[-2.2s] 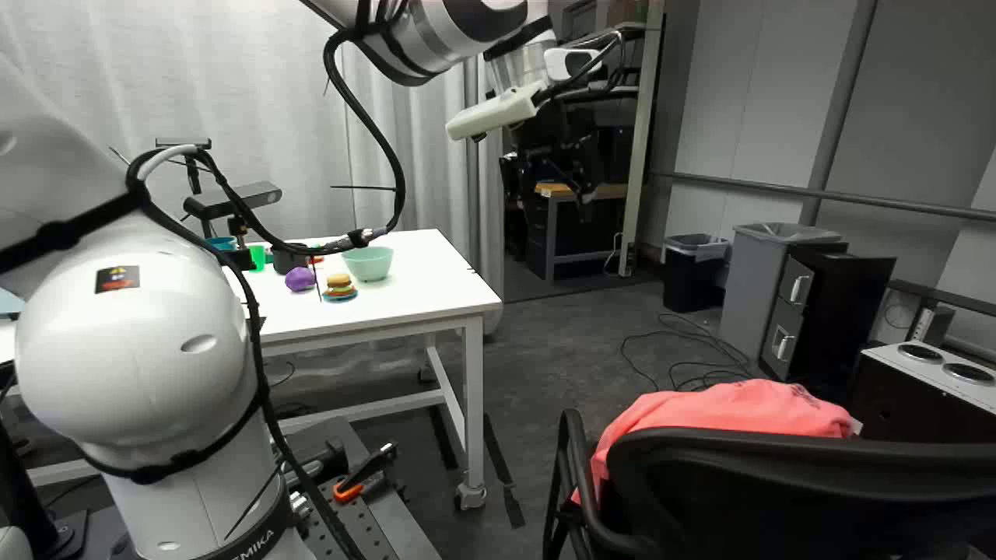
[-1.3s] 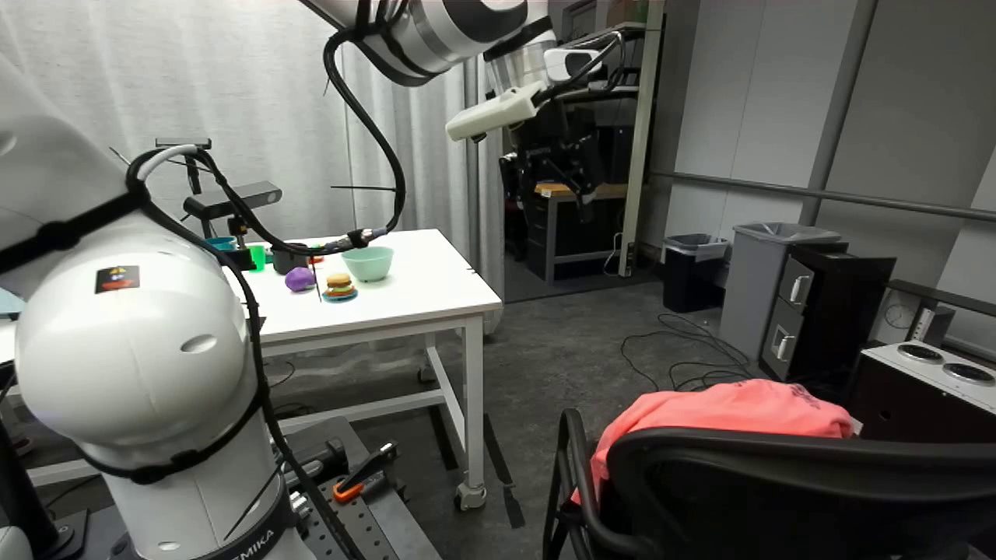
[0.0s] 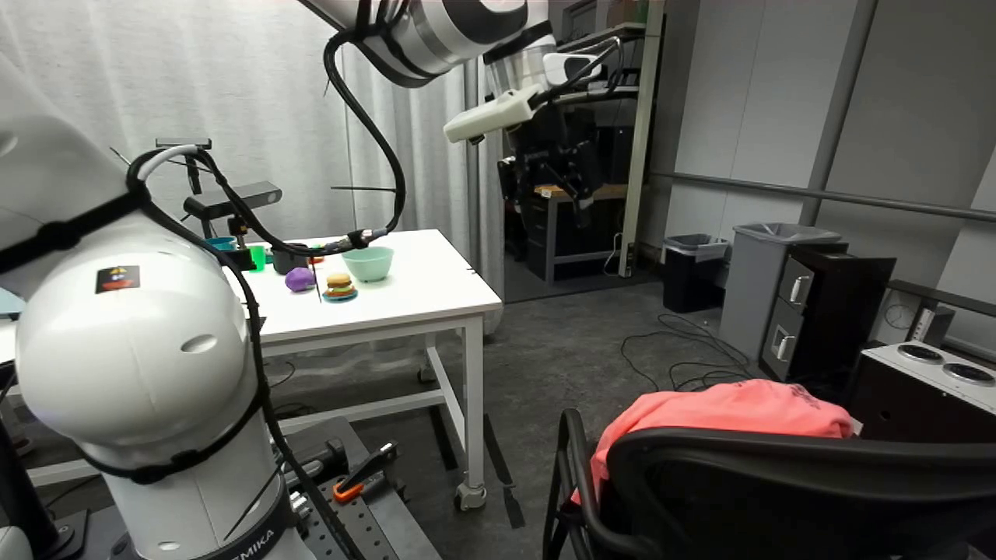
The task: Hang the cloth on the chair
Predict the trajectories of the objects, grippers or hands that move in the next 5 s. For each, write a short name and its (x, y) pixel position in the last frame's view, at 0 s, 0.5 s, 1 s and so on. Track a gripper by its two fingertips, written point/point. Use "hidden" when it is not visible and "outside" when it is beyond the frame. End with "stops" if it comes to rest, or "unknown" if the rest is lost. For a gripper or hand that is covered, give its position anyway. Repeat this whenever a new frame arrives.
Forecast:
coral pink cloth: (721, 428) (721, 428) (721, 428) (721, 428) (721, 428) (721, 428) (721, 428) (721, 428) (721, 429) (730, 425) (754, 412)
gripper: (584, 224)/(535, 227) (604, 236)/(553, 237) (612, 242)/(561, 242) (646, 301)/(593, 296) (660, 342)/(610, 335) (668, 345)/(618, 338) (678, 360)/(627, 354) (684, 378)/(639, 370) (689, 401)/(647, 394) (692, 409)/(672, 406) (719, 389)/(716, 389)

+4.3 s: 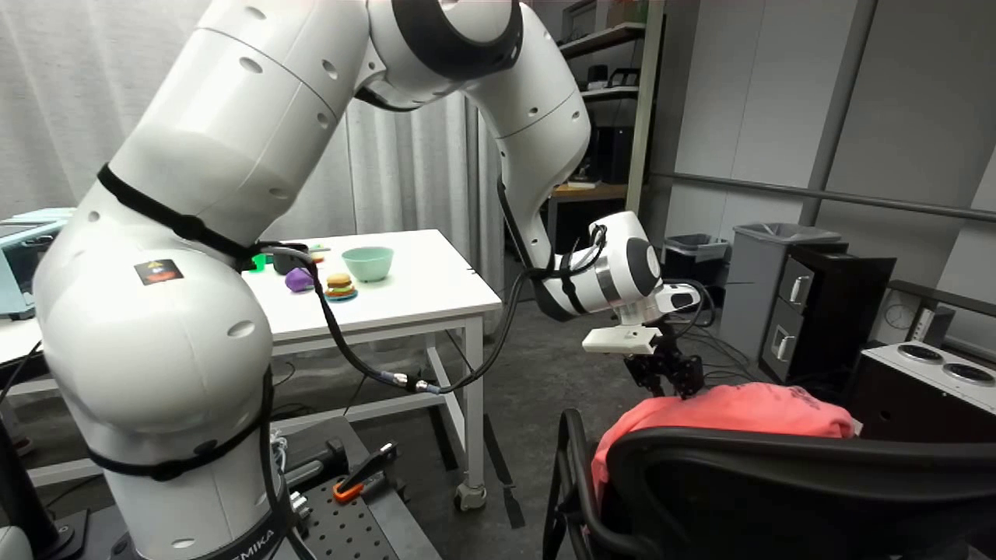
coral pink cloth: (722, 429) (746, 416) (770, 404) (819, 381) (884, 348) (922, 341) (932, 365) (943, 389) (945, 442) (946, 511) (945, 510)
gripper: (690, 409)/(662, 405) (705, 400)/(701, 399) (766, 348)/(762, 349) (857, 282)/(853, 283) (945, 228)/(941, 229) outside outside outside outside outside outside

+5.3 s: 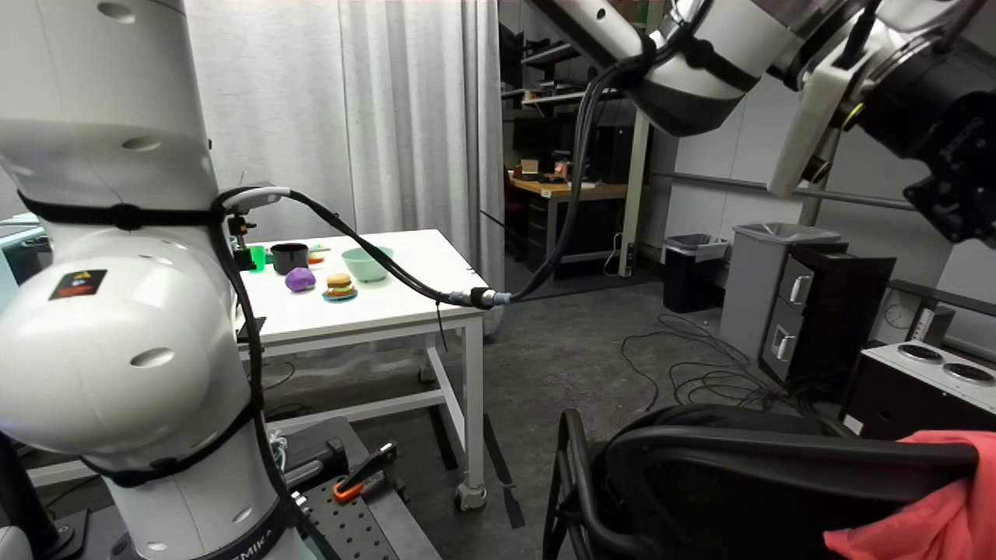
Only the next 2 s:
gripper: outside outside outside outside/(949, 163) outside/(942, 164)

